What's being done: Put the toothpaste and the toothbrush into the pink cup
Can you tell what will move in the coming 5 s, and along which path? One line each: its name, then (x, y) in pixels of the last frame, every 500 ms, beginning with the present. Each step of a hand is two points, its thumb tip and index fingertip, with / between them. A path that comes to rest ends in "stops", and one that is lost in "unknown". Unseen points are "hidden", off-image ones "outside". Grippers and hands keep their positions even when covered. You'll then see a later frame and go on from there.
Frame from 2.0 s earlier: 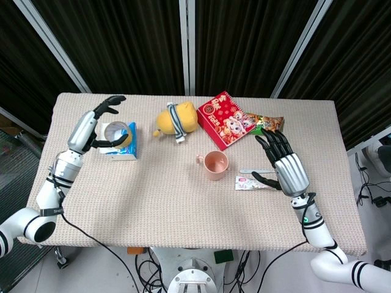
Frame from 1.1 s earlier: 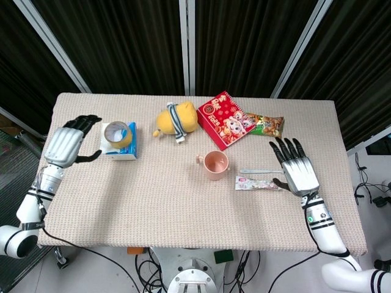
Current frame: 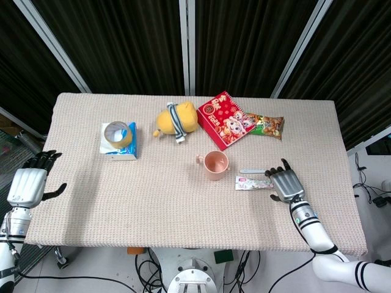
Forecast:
white and pink toothpaste tube: (261, 184) (261, 184) (261, 185) (260, 185) (259, 186) (264, 179) (256, 160) (225, 149) (214, 148) (210, 156) (211, 158)
left robot hand: (66, 184)/(62, 154) (62, 184)/(59, 154) (58, 186)/(55, 156) (58, 186)/(55, 156) (58, 187)/(56, 157) (57, 187)/(54, 157) (60, 187)/(59, 157) (53, 188)/(50, 158) stops
right robot hand: (271, 195)/(266, 173) (255, 195)/(248, 173) (251, 193)/(245, 173) (250, 191)/(245, 173) (248, 189)/(244, 172) (254, 184)/(255, 169) (248, 165)/(250, 150) (219, 152)/(225, 137) (209, 151)/(215, 136) (205, 159)/(209, 146) (207, 163)/(210, 150)

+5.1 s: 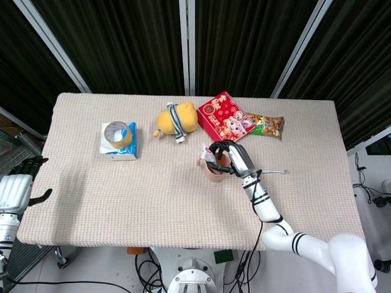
right robot hand: (207, 163)/(211, 150) (207, 164)/(211, 151) (208, 165)/(212, 152) (210, 166)/(214, 151) (211, 169)/(214, 148) (215, 169)/(217, 140) (238, 169)/(237, 137) (266, 172)/(261, 143) (267, 180)/(264, 160) (259, 177)/(256, 158) (264, 174)/(260, 159)

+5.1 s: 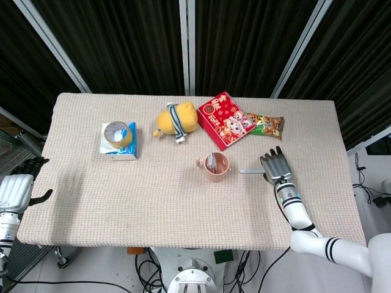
white toothbrush: (264, 172) (263, 171) (261, 170) (266, 154) (269, 140) (246, 142) (237, 145) (233, 148) (227, 153) (222, 157) (222, 157)
left robot hand: (52, 190)/(50, 159) (51, 190)/(49, 160) (51, 190)/(48, 160) (52, 189)/(50, 159) (54, 189)/(52, 159) (52, 190)/(50, 159) (49, 190)/(45, 159) stops
right robot hand: (265, 174)/(261, 159) (264, 173)/(260, 161) (263, 172)/(260, 160) (266, 156)/(263, 144) (260, 146)/(255, 136) (237, 150)/(231, 143) (229, 151)/(223, 144) (225, 154)/(219, 146) (221, 157)/(211, 144) (242, 154)/(228, 131) (301, 170)/(292, 137)

